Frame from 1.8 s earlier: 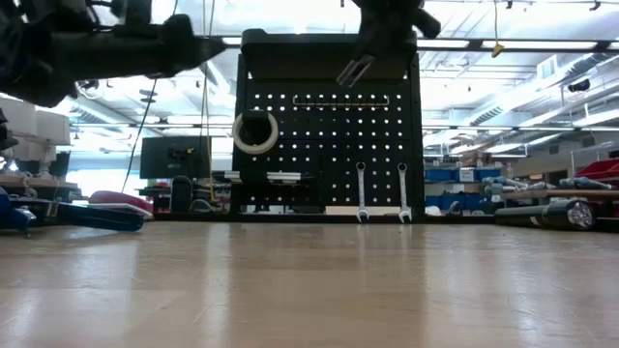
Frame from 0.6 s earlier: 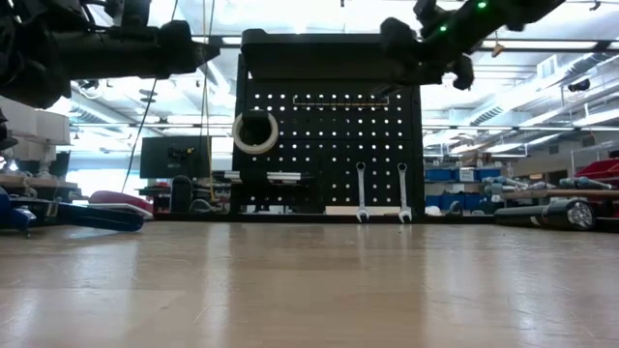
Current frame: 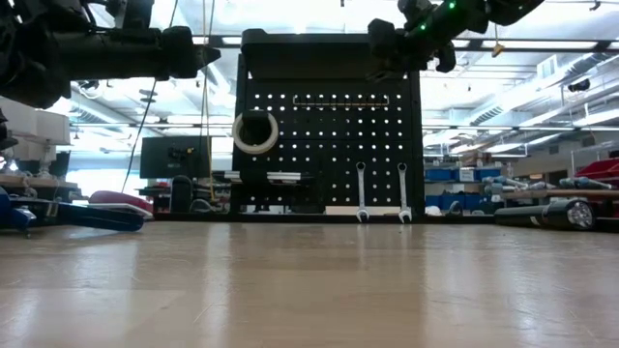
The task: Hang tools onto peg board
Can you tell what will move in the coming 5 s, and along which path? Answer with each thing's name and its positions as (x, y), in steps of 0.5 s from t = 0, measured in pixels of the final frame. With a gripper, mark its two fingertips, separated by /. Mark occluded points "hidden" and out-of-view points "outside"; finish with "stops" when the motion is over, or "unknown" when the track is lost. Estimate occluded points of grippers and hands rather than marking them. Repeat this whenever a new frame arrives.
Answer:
small black hand tool: (379, 75) (366, 73) (379, 77) (380, 79) (366, 77) (366, 79) (367, 80) (370, 83) (373, 85) (373, 88) (371, 91)
robot's right gripper: (381, 62)/(391, 64) (367, 63)/(377, 64) (380, 71)/(390, 72) (379, 71)/(389, 74) (358, 68)/(368, 71) (356, 74)/(366, 76) (358, 82)/(368, 84) (366, 81)/(375, 84) stops

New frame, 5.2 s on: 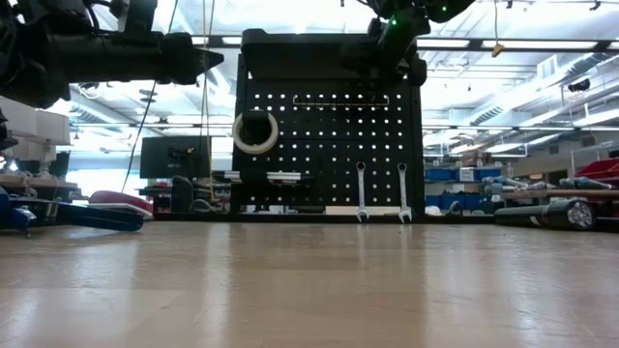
robot's left gripper: (212, 57)/(223, 57) (212, 57)/(223, 57) (212, 56)/(223, 57) (212, 56)/(223, 56) (212, 56)/(223, 56) (212, 56)/(223, 57) (212, 56)/(223, 56) (212, 59)/(223, 60) (213, 66)/(224, 68) (211, 85)/(223, 90) (210, 81)/(223, 84)
robot's right gripper: (364, 82)/(376, 85) (359, 79)/(370, 82) (358, 80)/(369, 83) (358, 79)/(370, 82) (355, 78)/(367, 81) (344, 73)/(357, 77) (346, 95)/(357, 95) (355, 102)/(360, 96) (359, 95)/(359, 86) (357, 97)/(353, 76) (360, 85)/(360, 70)

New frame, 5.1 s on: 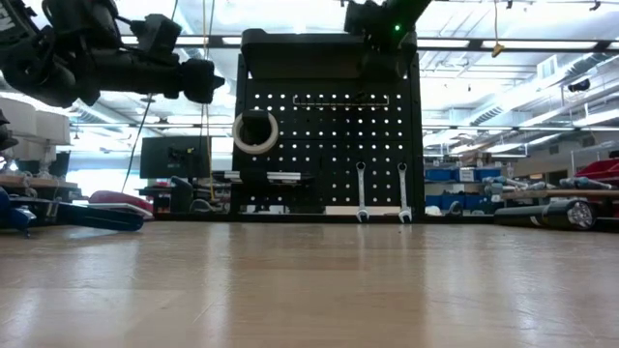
robot's left gripper: (211, 78)/(224, 81) (228, 81)/(238, 77) (250, 100)/(257, 105) (280, 6)/outside outside outside outside outside outside stops
robot's right gripper: (357, 78)/(359, 64) (352, 75)/(362, 68) (346, 92)/(359, 91) (336, 79)/(350, 85) (344, 52)/(358, 65) (372, 76)/(378, 94) (364, 84)/(370, 111) (361, 82)/(369, 108) (357, 82)/(365, 106) stops

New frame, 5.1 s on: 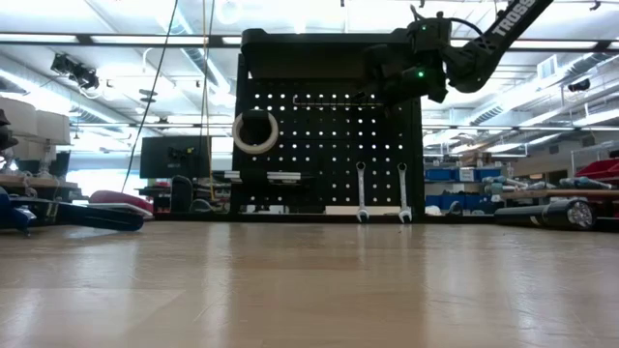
small black hand tool: (360, 98) (360, 97) (361, 96) (362, 91) (365, 87) (342, 58) (319, 30) (301, 7) hidden hidden hidden
robot's right gripper: (359, 85)/(364, 106) (359, 85)/(363, 103) (360, 86)/(362, 94) (361, 86)/(362, 93) (359, 79)/(359, 86) (346, 76)/(346, 82) (312, 30)/(312, 37) outside outside outside outside

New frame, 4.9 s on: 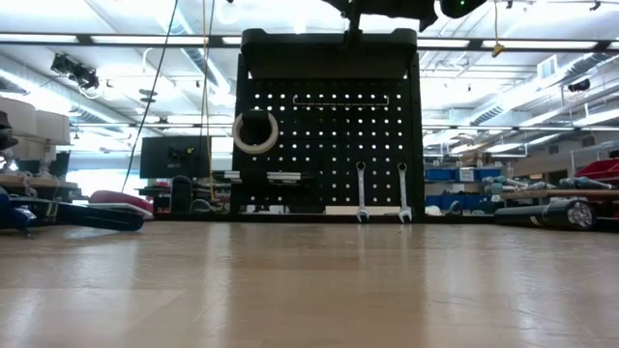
small black hand tool: hidden hidden hidden hidden (301, 0) (300, 15) (309, 16) (316, 14) (322, 14) (328, 16) (334, 25)
robot's left gripper: outside outside (288, 5)/outside outside (290, 1)/outside (290, 17)/(292, 17) (301, 18)/(303, 17) (306, 19)/(309, 17) (312, 16)/(315, 14) (315, 16)/(318, 15) (307, 9)/(316, 6)
robot's right gripper: outside outside outside outside outside outside/(330, 18) outside/(326, 19) (317, 0)/(320, 21) (325, 2)/(327, 19) (323, 3)/(324, 9) (334, 9)/(334, 16)

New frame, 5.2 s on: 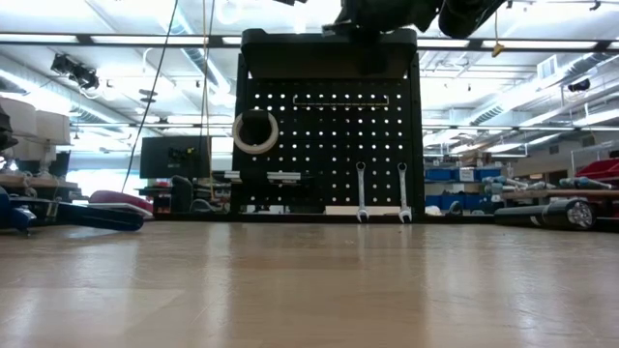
small black hand tool: (337, 28) (345, 66) (347, 72) (346, 69) (346, 72) (348, 80) (348, 85) (347, 91) (347, 94) (349, 91) (350, 89)
robot's left gripper: (294, 2)/outside outside outside outside outside outside outside outside outside outside outside
robot's right gripper: (337, 18)/(338, 24) (351, 56)/(352, 61) (361, 65)/(362, 70) (341, 53)/(342, 58) (345, 66)/(347, 71) (346, 79)/(348, 83) (351, 80)/(352, 86) (352, 81)/(353, 88) (351, 77)/(354, 92) (349, 71)/(352, 86) (346, 73)/(350, 90)

